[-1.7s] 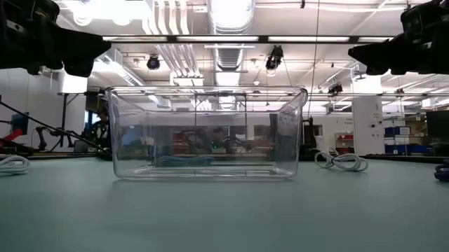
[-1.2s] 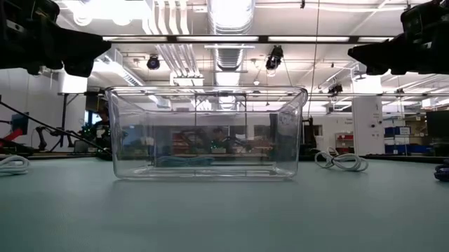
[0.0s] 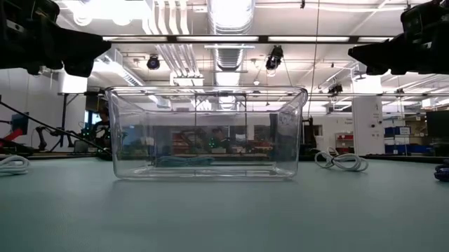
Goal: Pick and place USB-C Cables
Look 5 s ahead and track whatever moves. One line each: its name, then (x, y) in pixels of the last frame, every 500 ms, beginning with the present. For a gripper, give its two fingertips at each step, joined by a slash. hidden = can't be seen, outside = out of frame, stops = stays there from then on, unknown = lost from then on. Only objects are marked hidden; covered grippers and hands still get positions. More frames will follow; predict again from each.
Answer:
left gripper: (111, 46)/(110, 43) (111, 46)/(110, 43) (110, 31)/(109, 28) (109, 27)/(109, 24) (109, 23)/(108, 20) (108, 20)/(107, 17) (107, 16)/(106, 14) (106, 13)/(105, 11) (105, 3)/(94, 2) (120, 16)/(110, 8) (124, 42)/(122, 27)
right gripper: (348, 53)/(349, 50) (342, 63)/(344, 59) (342, 62)/(344, 57) (343, 61)/(344, 55) (343, 59)/(344, 52) (343, 55)/(345, 48) (344, 51)/(346, 45) (344, 51)/(346, 45) (344, 48)/(347, 42) stops

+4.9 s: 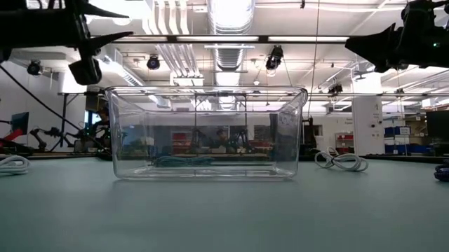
white coiled USB-C cable: (12, 165) (12, 165) (12, 165) (12, 165) (12, 165) (12, 165) (12, 165) (13, 148) (19, 99) (48, 42) (100, 20)
left gripper: (134, 33)/(130, 17) (84, 78)/(92, 66) (34, 124)/(50, 111) (6, 150)/(21, 142) (0, 162)/(7, 157) (0, 171)/(4, 166) (0, 173)/(3, 168) (0, 156)/(2, 152) (12, 107)/(16, 106) (55, 53)/(60, 53) (110, 31)/(115, 32)

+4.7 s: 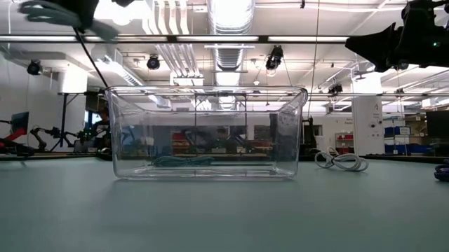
white coiled USB-C cable: (67, 20) (122, 20) (184, 11) (206, 29) (213, 43) (210, 60) (212, 85) (212, 109) (212, 119) (215, 122) (211, 132)
left gripper: (79, 32)/(83, 32) (131, 31)/(135, 32) (190, 20)/(194, 20) (211, 35)/(215, 34) (215, 48)/(219, 46) (213, 65)/(217, 63) (215, 90)/(218, 87) (215, 114)/(218, 111) (216, 124)/(219, 121) (219, 126)/(222, 124) (215, 137)/(218, 135)

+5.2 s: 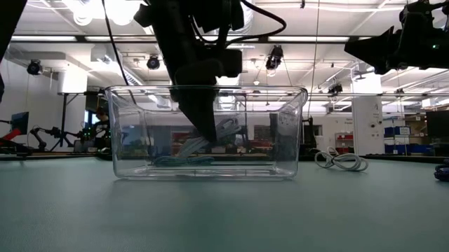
white coiled USB-C cable: (209, 137) (208, 138) (207, 141) (207, 152) (207, 162) stops
left gripper: (213, 143)/(215, 140) (213, 146)/(215, 141) (214, 147)/(215, 142) (214, 145)/(215, 141) (214, 143)/(216, 140) (227, 91)/(232, 82) (256, 26)/(260, 15) (258, 19)/(261, 5) (235, 8)/(238, 1) (204, 8)/(206, 4) (196, 7)/(198, 3)
right gripper: (344, 50)/(346, 44) (344, 50)/(346, 44) (344, 50)/(346, 44) (344, 50)/(346, 44) (344, 51)/(346, 45) (344, 52)/(346, 45) (353, 25)/(359, 17) (360, 10)/(367, 2) (350, 26)/(355, 16) (364, 72)/(363, 62) (409, 92)/(404, 83)

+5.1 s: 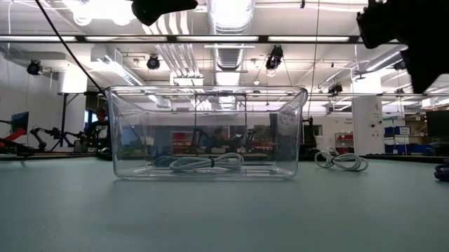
dark purple braided USB-C cable: (443, 172) (443, 172) (442, 172) (442, 172) (434, 154) (424, 106) (394, 66) (363, 26) (345, 2) hidden hidden
right gripper: (419, 94)/(414, 85) (448, 77)/(446, 71) outside outside outside (448, 112)/(448, 104) outside outside outside outside outside

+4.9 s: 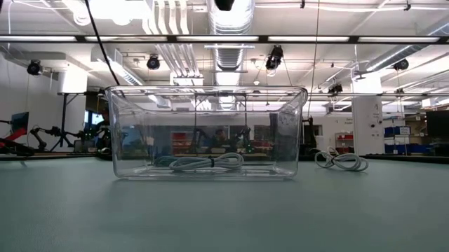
dark purple braided USB-C cable: hidden hidden hidden hidden hidden hidden hidden (201, 23) (205, 46) (209, 77) (212, 106)
left gripper: outside outside outside outside outside outside outside (190, 39)/(193, 36) (194, 60)/(197, 58) (199, 90)/(201, 87) (202, 120)/(204, 117)

